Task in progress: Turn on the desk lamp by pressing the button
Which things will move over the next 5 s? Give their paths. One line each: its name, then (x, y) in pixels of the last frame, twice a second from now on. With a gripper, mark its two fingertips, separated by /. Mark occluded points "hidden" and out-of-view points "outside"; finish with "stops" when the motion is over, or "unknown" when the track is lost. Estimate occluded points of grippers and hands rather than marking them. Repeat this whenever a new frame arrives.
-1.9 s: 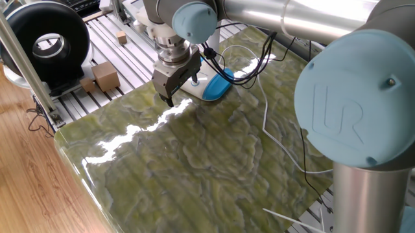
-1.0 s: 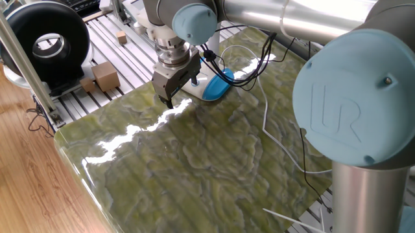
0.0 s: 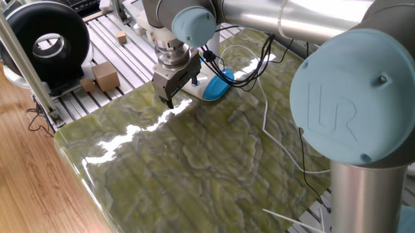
gripper: (170, 106)/(195, 84) (169, 106)/(194, 84) (168, 104)/(193, 82) (166, 101)/(192, 79) (171, 85)/(188, 72) (182, 64)/(200, 53) (202, 38)/(204, 37) (205, 35)/(208, 34) (201, 34)/(203, 33) stops

